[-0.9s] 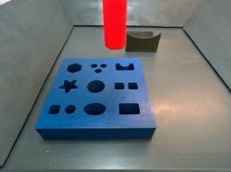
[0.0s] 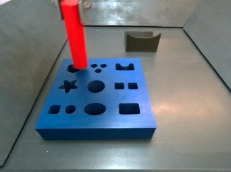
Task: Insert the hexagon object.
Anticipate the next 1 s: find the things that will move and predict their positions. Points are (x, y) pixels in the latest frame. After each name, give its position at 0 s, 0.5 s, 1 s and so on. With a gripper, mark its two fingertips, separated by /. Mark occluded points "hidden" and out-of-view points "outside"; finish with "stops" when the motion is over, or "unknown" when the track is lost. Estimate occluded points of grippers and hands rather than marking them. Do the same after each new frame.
red hexagonal peg: (75, 34) (64, 35) (65, 38)
robot gripper: (62, 20)/(82, 24) (51, 21)/(70, 26) (52, 24)/(71, 30)

